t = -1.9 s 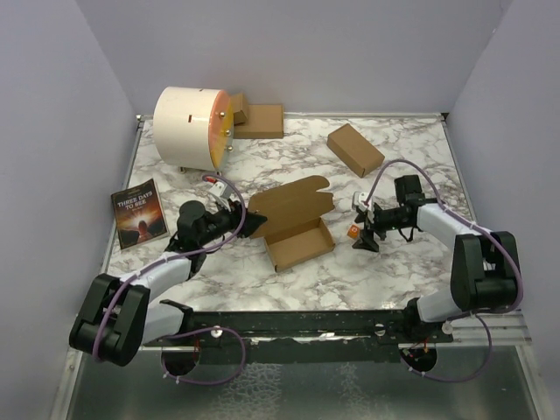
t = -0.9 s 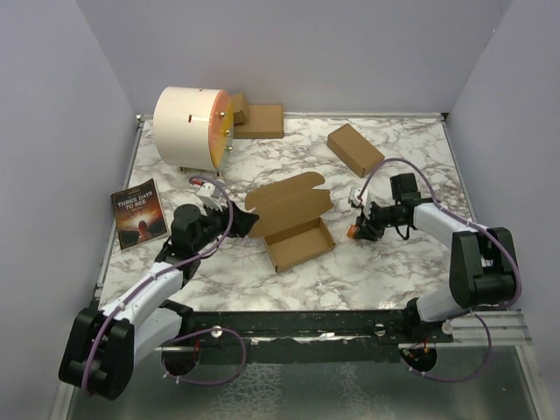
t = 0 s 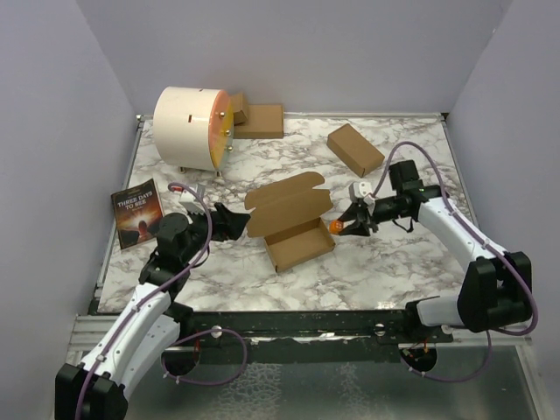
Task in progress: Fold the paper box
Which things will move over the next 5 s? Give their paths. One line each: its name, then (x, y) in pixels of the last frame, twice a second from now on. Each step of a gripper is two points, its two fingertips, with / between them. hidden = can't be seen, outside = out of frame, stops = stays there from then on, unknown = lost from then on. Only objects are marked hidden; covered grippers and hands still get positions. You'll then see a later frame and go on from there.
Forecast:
brown cardboard box with hinged lid: (291, 220) (291, 220) (291, 220) (291, 220) (291, 220) (291, 220) (291, 220) (291, 220) (292, 214) (295, 198) (297, 195)
small orange cube: (336, 227) (301, 244) (301, 247) (301, 248) (301, 248) (301, 248) (301, 248) (301, 248) (300, 242) (299, 228) (298, 223)
robot's left gripper: (229, 213)/(248, 214) (226, 226)/(243, 224) (225, 229)/(242, 226) (226, 229)/(243, 227) (229, 226)/(247, 226) (241, 216)/(253, 217) (251, 219)/(257, 220) (255, 215)/(257, 216) (256, 211)/(256, 211) (263, 187)/(263, 187) (265, 181)/(265, 181)
robot's right gripper: (338, 232)/(337, 223) (304, 249)/(301, 240) (301, 253)/(298, 240) (315, 231)/(312, 212) (340, 185)/(343, 172) (327, 189)/(329, 178) (325, 193)/(326, 185) (321, 194)/(322, 191) (322, 193)/(323, 192) (326, 177)/(327, 176) (324, 175)/(325, 174)

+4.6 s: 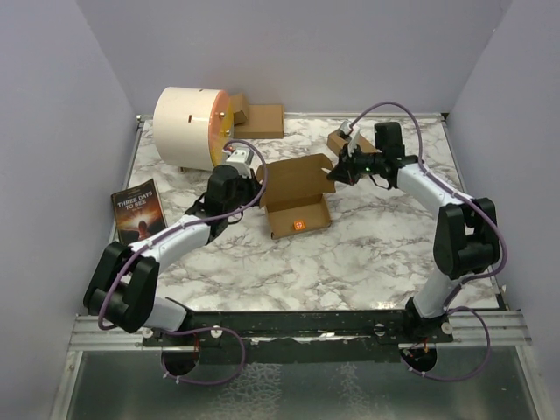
brown cardboard box with hinged lid: (296, 195) (297, 196) (299, 196) (300, 199) (300, 204) (300, 207) (301, 209) (302, 211) (301, 215) (300, 218) (299, 219)
robot's left gripper: (264, 187)/(264, 187) (265, 180)/(265, 180) (267, 188)/(267, 188) (269, 192)/(269, 192) (269, 194)/(269, 194) (270, 198)/(270, 198) (271, 201)/(271, 201) (272, 203)/(272, 203) (272, 207)/(272, 207) (271, 213)/(271, 213) (270, 216)/(270, 216)
robot's right gripper: (326, 177)/(327, 176) (325, 175)/(326, 175) (325, 182)/(327, 181) (327, 186)/(329, 185) (327, 191)/(329, 189) (328, 196)/(330, 194) (329, 201)/(331, 199) (329, 204)/(331, 202) (329, 208)/(331, 207) (329, 214)/(331, 212) (329, 219)/(335, 215)

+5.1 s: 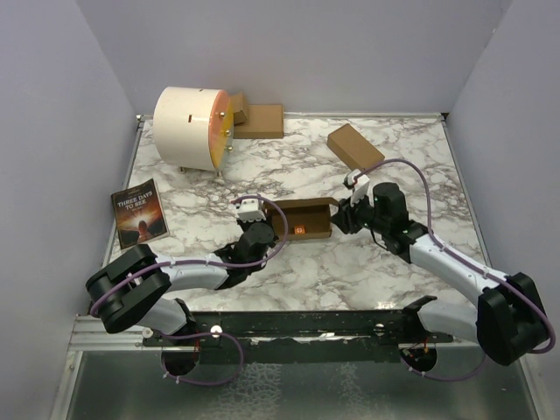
brown cardboard box with hinged lid: (299, 220) (299, 221) (299, 222) (298, 222) (299, 223) (300, 223) (302, 225) stops
robot's left gripper: (270, 216)/(270, 216) (269, 217)/(269, 217) (269, 217)/(269, 217) (269, 218)/(269, 218) (263, 220)/(277, 220) (257, 221)/(269, 224) (276, 216)/(281, 217) (286, 231)/(290, 231) (286, 233)/(291, 233) (285, 223)/(291, 224) (255, 231)/(278, 231)
robot's right gripper: (330, 218)/(337, 213) (337, 228)/(342, 218) (326, 231)/(325, 196) (315, 214)/(315, 201) (316, 209)/(316, 207) (318, 217)/(318, 215) (322, 232)/(321, 230) (324, 242)/(323, 235) (325, 248)/(322, 229) (328, 227)/(328, 226) (328, 226)/(329, 210)

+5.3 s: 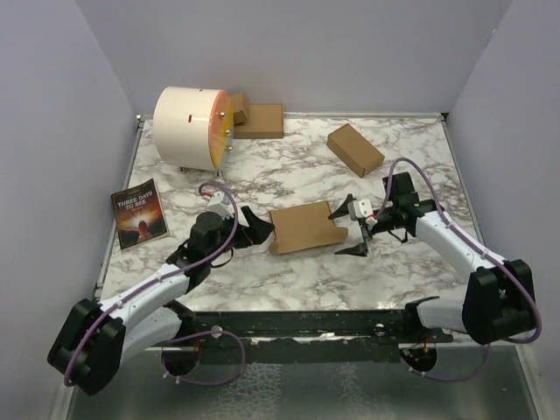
brown cardboard box with hinged lid: (305, 228) (305, 228) (305, 228) (309, 227) (311, 225) (311, 225) (311, 222) (311, 214) (309, 209) stops
robot's left gripper: (253, 229)/(274, 225) (253, 230)/(271, 224) (255, 233)/(273, 227) (259, 236)/(276, 229) (267, 236)/(282, 228) (278, 235)/(291, 227) (284, 229)/(292, 223) (283, 223)/(290, 216) (282, 224)/(288, 214) (287, 220)/(292, 207) (289, 221)/(294, 207)
robot's right gripper: (335, 251)/(328, 217) (325, 216)/(334, 204) (330, 213)/(336, 212) (335, 213)/(338, 214) (337, 213)/(339, 214) (337, 213)/(339, 214) (337, 214)/(339, 215) (346, 202)/(352, 200) (354, 214)/(357, 179) (326, 235)/(320, 202) (321, 226)/(318, 199)

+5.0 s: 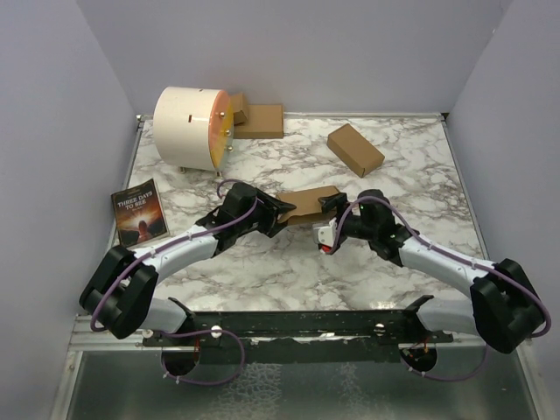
brown cardboard box with hinged lid: (308, 207) (310, 204) (310, 206) (311, 192) (316, 201) (317, 229) (319, 230) stops
robot's left gripper: (289, 221)/(294, 207) (289, 219)/(293, 206) (284, 220)/(291, 199) (254, 199)/(265, 185) (247, 222)/(264, 216) (263, 236)/(279, 228) (274, 228)/(292, 220) (273, 229)/(290, 221) (277, 238)/(295, 231) (287, 228)/(306, 222) (291, 222)/(310, 218)
robot's right gripper: (321, 226)/(318, 199) (319, 215)/(318, 201) (319, 217)/(319, 203) (320, 205)/(325, 190) (323, 215)/(326, 212) (320, 227)/(323, 231) (325, 221)/(336, 225) (343, 211)/(349, 202) (327, 227)/(327, 226) (329, 230)/(330, 229) (330, 234)/(330, 230)

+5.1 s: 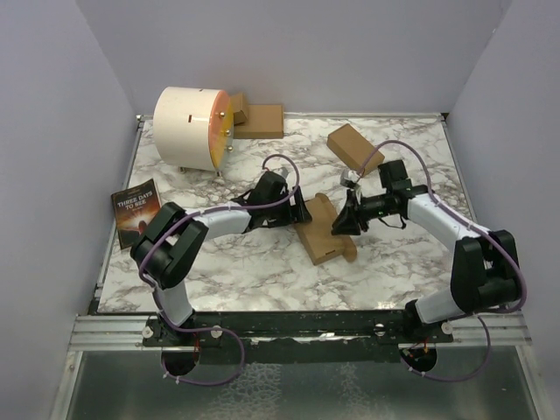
brown cardboard box with hinged lid: (324, 229) (321, 229) (319, 230) (314, 241) (314, 243) (315, 243) (315, 243) (316, 238) (317, 231) stops
robot's left gripper: (289, 221)/(309, 217) (272, 223)/(290, 220) (278, 226)/(285, 225) (291, 217)/(297, 217) (278, 205)/(287, 206) (295, 210)/(313, 218) (311, 228)/(318, 231) (309, 224)/(315, 225) (310, 219)/(316, 220) stops
robot's right gripper: (332, 231)/(333, 226) (347, 223)/(348, 219) (339, 237)/(340, 235) (322, 261)/(322, 259) (333, 252)/(333, 247) (349, 221)/(354, 208) (349, 252)/(347, 233) (332, 293)/(324, 278) (322, 280)/(316, 267) (324, 264)/(322, 258) (328, 264)/(326, 257)

